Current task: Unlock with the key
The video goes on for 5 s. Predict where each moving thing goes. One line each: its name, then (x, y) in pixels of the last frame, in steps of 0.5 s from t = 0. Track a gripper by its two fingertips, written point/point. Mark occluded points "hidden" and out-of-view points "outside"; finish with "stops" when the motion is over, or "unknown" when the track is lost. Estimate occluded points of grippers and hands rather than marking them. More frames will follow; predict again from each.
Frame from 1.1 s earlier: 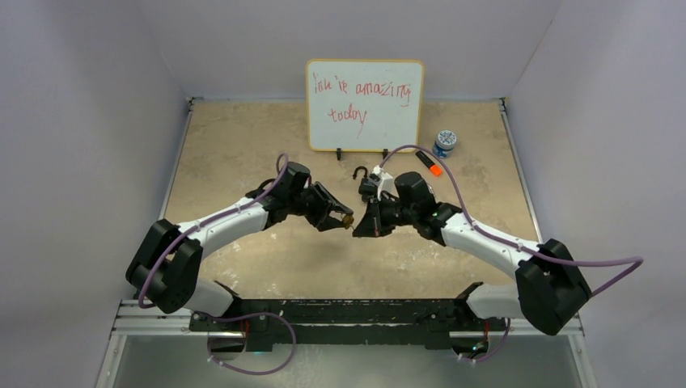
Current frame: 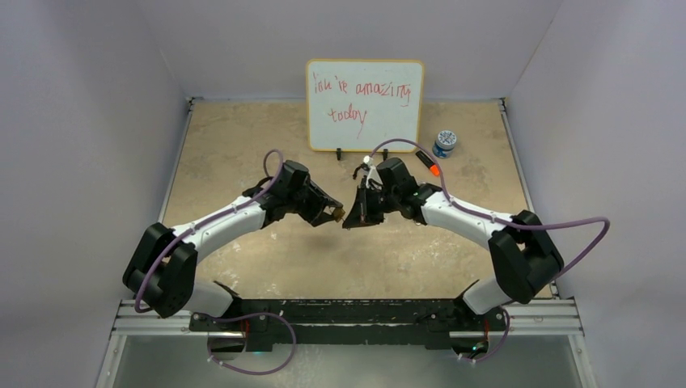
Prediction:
small brass padlock: (336, 212) (335, 212) (329, 210) (327, 208) (325, 205) (324, 203) (323, 201) (326, 175) (328, 175) (328, 179) (329, 182)
robot's left gripper: (334, 216)/(340, 206) (332, 215)/(339, 205) (328, 214)/(335, 205) (325, 212)/(332, 202) (322, 208)/(329, 199) (322, 208)/(330, 199) (321, 202)/(328, 193) (324, 176)/(329, 168) (325, 175)/(331, 167) (325, 186)/(331, 176) (329, 186)/(334, 176)
robot's right gripper: (345, 224)/(345, 224) (342, 223)/(342, 223) (336, 219)/(336, 219) (334, 219)/(344, 221) (333, 213)/(336, 213) (333, 214)/(334, 214) (330, 208)/(330, 208) (335, 184)/(335, 184) (340, 181)/(340, 188) (335, 184)/(347, 182) (328, 186)/(336, 183)

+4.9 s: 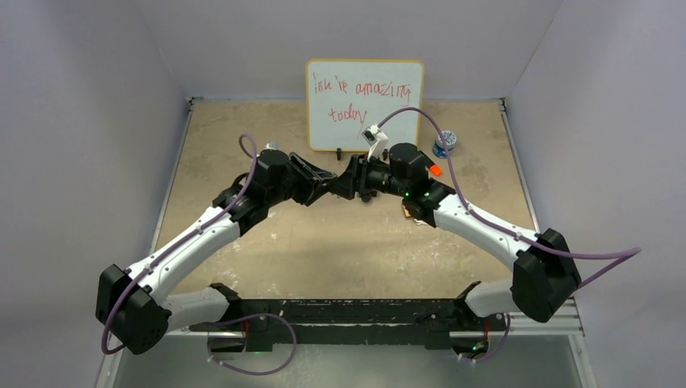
small brass padlock: (329, 182) (331, 182) (337, 174) (342, 168) (343, 163) (339, 150) (338, 168) (338, 194) (334, 206) (333, 212) (334, 212)
small silver key: hidden (340, 193) (350, 189) hidden (354, 175) (346, 163) hidden hidden hidden (339, 220) (340, 221)
robot's left gripper: (329, 186)/(334, 176) (326, 188)/(337, 169) (320, 175)/(334, 166) (330, 159)/(337, 158) (331, 153)/(345, 155) (307, 193)/(326, 195) (265, 187)/(291, 181) (259, 197)/(286, 189) (255, 202)/(282, 195) (255, 202)/(283, 195) (228, 181)/(263, 175)
robot's right gripper: (328, 187)/(337, 184) (331, 184)/(331, 184) (342, 174)/(342, 174) (345, 171)/(344, 171) (348, 163)/(347, 163) (338, 138)/(338, 138) (338, 167)/(339, 167) (332, 201)/(332, 201) (326, 210)/(331, 214) (330, 200)/(351, 210) (389, 181)/(420, 189)

